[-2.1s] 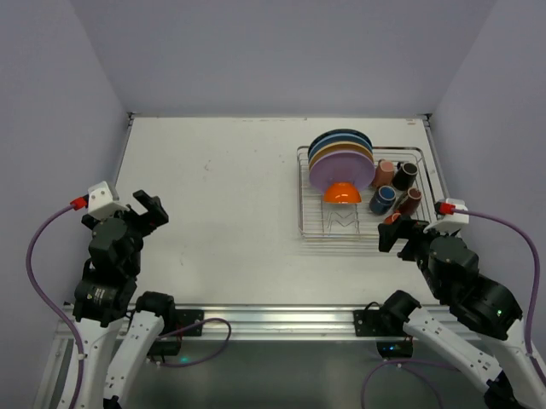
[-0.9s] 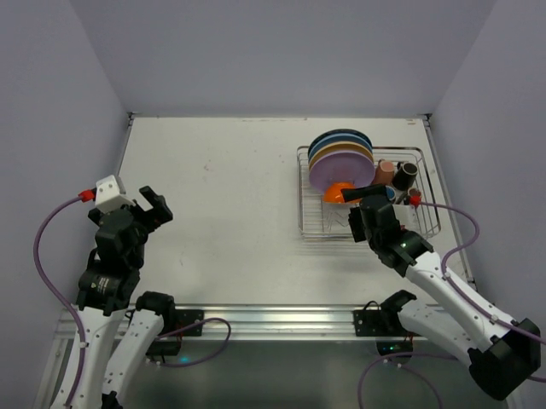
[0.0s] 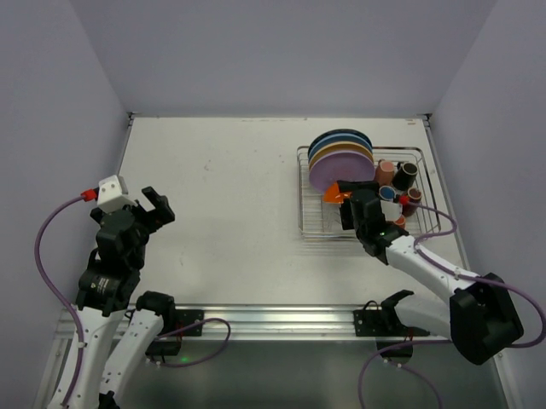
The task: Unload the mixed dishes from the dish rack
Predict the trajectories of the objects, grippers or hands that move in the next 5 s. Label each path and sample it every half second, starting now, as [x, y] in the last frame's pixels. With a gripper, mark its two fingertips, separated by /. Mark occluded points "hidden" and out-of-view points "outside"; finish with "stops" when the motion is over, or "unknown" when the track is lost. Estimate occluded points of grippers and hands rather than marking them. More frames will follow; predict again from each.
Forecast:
robot's right gripper: [340, 182]/[342, 206] [338, 183]/[339, 201] [341, 180]/[341, 197] [338, 178]/[337, 194] [340, 180]/[339, 191] [340, 180]/[340, 190] [340, 183]/[340, 190] [338, 186]/[338, 190] stops

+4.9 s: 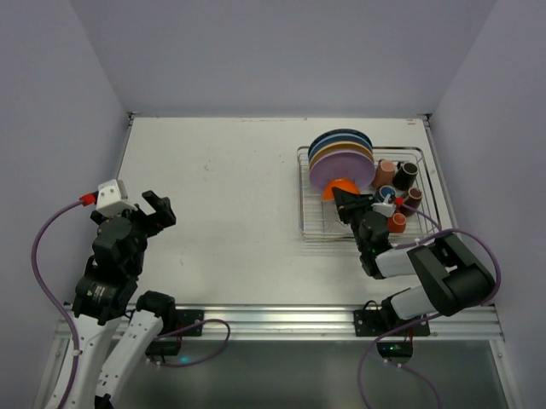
orange bowl with white interior: [341, 190] [341, 190] [341, 189] [341, 189] [340, 183] [338, 178] [335, 171] [330, 181] hidden hidden [253, 236]
robot's left gripper: [135, 210]/[167, 198] [134, 211]/[166, 199] [134, 211]/[167, 199] [134, 211]/[167, 199] [134, 211]/[166, 199] [135, 211]/[167, 199] [135, 210]/[167, 199] [179, 189]/[208, 185] [201, 153]/[229, 153] [228, 211]/[254, 217] [235, 228]/[253, 235]
robot's right gripper: [335, 188]/[335, 190] [334, 188]/[334, 190] [333, 188]/[334, 190] [332, 188]/[332, 190] [332, 180]/[332, 181] [329, 178]/[329, 178] [330, 167]/[330, 168] [314, 197]/[315, 196] [274, 248]/[275, 247] [259, 274]/[259, 273] [254, 264]/[254, 263]

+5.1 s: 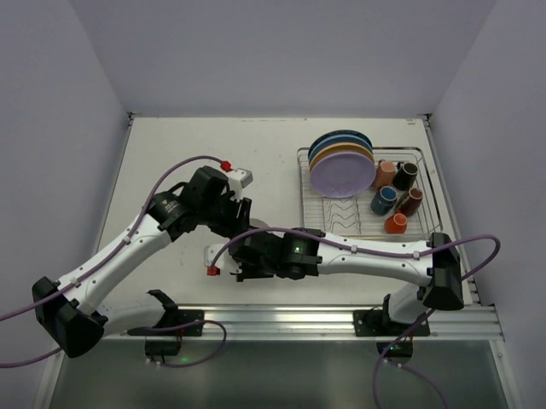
orange bowl with white interior: [253, 236] [252, 227] [217, 179] [191, 153] [190, 158] stops
robot's left gripper: [238, 230]/[251, 235] [238, 224]/[238, 224] [199, 177]/[199, 176] [180, 160]/[180, 159] [176, 165]/[179, 162] [165, 173]/[184, 154] [162, 181]/[188, 167] [148, 202]/[178, 191] stops
robot's right gripper: [254, 263]/[254, 262] [258, 269]/[262, 237] [284, 238]/[309, 212] [307, 212]/[337, 203] [308, 212]/[338, 204] [313, 204]/[342, 200] [335, 155]/[351, 173] [351, 152]/[353, 170] [349, 147]/[350, 161] [346, 151]/[347, 161] [346, 151]/[346, 160]

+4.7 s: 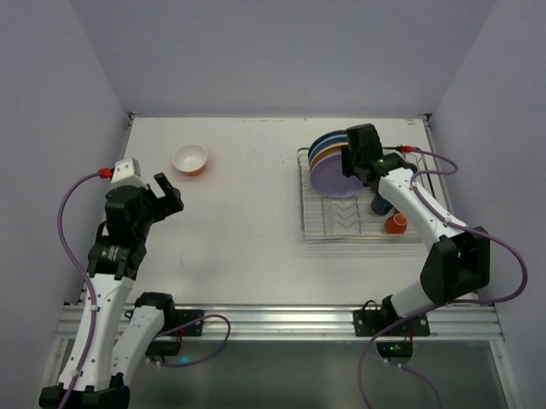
purple plate: [342, 175] [342, 175] [342, 176] [342, 176] [343, 173] [343, 166] [345, 165] [310, 170] [273, 198] [257, 213] [252, 203]
robot's left gripper: [147, 203]/[177, 192] [147, 203]/[178, 192] [147, 203]/[177, 192] [147, 203]/[177, 192] [146, 202]/[176, 191] [145, 202]/[175, 191] [145, 202]/[175, 191] [144, 203]/[174, 191] [176, 175]/[203, 170] [208, 207]/[230, 207] [224, 207]/[224, 207]
robot's right gripper: [346, 151]/[346, 160] [346, 151]/[346, 160] [346, 152]/[346, 154] [347, 154]/[347, 156] [348, 151]/[348, 153] [349, 146]/[349, 148] [350, 142]/[350, 143] [340, 150]/[341, 150] [260, 248]/[260, 247] [263, 249]/[263, 248] [253, 254]/[257, 223]

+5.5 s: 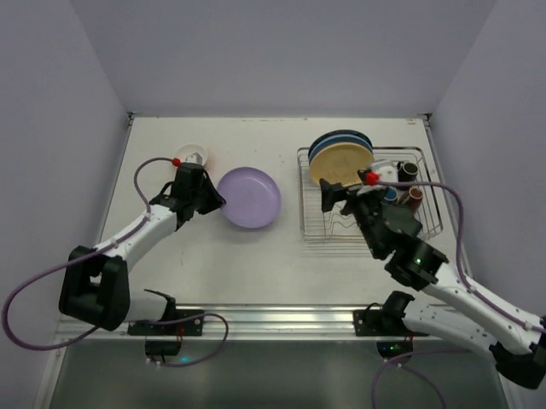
purple plate: [248, 198] [247, 188] stops
yellow plate: [342, 166] [342, 166] [342, 166] [342, 166] [342, 166] [342, 166] [342, 166] [342, 165] [344, 163] [347, 158] [321, 154]
robot's left gripper: [223, 202]/[223, 202] [222, 196]/[227, 191] [191, 189]/[213, 174] [156, 202]/[187, 193] [161, 203]/[192, 196] [163, 203]/[194, 197] [163, 203]/[194, 197] [163, 203]/[194, 197] [160, 202]/[191, 195] [158, 202]/[189, 195] [157, 199]/[188, 191]
robot's right gripper: [320, 181]/[354, 172] [317, 180]/[348, 178] [325, 160]/[346, 179] [345, 147]/[348, 165] [348, 142]/[349, 156] [346, 142]/[346, 152] [346, 142]/[346, 144] [348, 146]/[348, 147] [350, 144]/[350, 144] [356, 135]/[356, 135] [334, 144]/[334, 144]

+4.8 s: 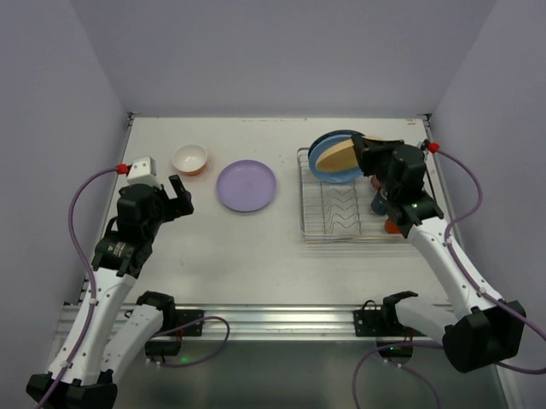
yellow plate: [348, 154] [291, 167] [257, 219] [250, 212] [237, 203] [242, 180] [249, 179] [251, 182] stops
robot's left gripper: [157, 202]/[189, 194] [171, 163]/[201, 157] [217, 197]/[243, 198] [233, 208]/[235, 208] [215, 200]/[218, 199] [223, 180]/[225, 178] [220, 178]/[242, 168] [214, 186]/[240, 177] [185, 170]/[215, 159] [166, 213]/[198, 207] [169, 209]/[201, 205]
robot's right gripper: [355, 137]/[355, 138] [275, 204]/[275, 204] [262, 258]/[262, 258] [257, 249]/[257, 249] [271, 227]/[291, 198] [302, 197]/[335, 182] [306, 197]/[340, 184] [304, 201]/[337, 189] [328, 178]/[357, 182] [346, 146]/[351, 165] [341, 139]/[343, 155]

